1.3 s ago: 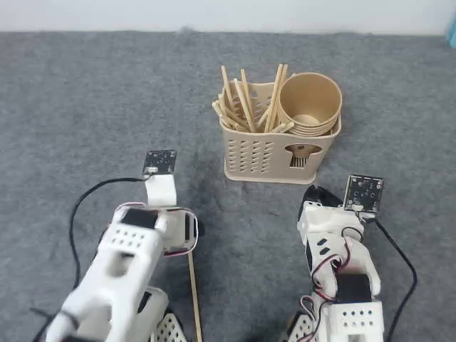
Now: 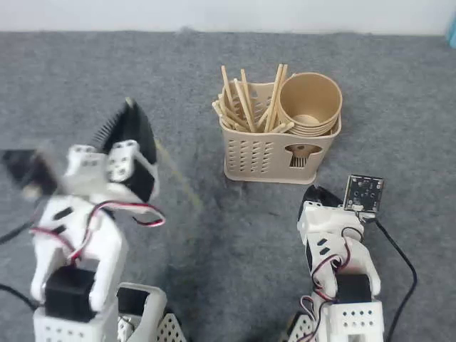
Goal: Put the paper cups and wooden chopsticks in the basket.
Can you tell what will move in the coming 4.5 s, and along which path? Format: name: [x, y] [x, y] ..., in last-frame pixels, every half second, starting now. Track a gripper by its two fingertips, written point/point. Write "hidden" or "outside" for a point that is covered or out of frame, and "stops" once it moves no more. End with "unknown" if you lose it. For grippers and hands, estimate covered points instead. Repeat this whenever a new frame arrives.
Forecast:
wooden chopstick: [165, 153] [183, 72] [207, 64] [235, 104] [241, 113] stops
left gripper: [127, 103]/[134, 101] [137, 31]/[146, 29] [142, 12]/[171, 10] [144, 28]/[203, 27] [77, 75]/[96, 73] [84, 119]/[90, 118] [112, 160]/[119, 159] [141, 201]/[147, 201] [147, 211]/[153, 211] [147, 213]/[153, 213]
right gripper: [312, 186]/[318, 187] [312, 186]/[318, 187] [312, 186]/[318, 187] [312, 186]/[318, 187] [333, 184]/[338, 182] [331, 196]/[336, 194] [321, 213]/[327, 211] [312, 229]/[318, 228] [311, 232]/[316, 232] [311, 232]/[316, 232]

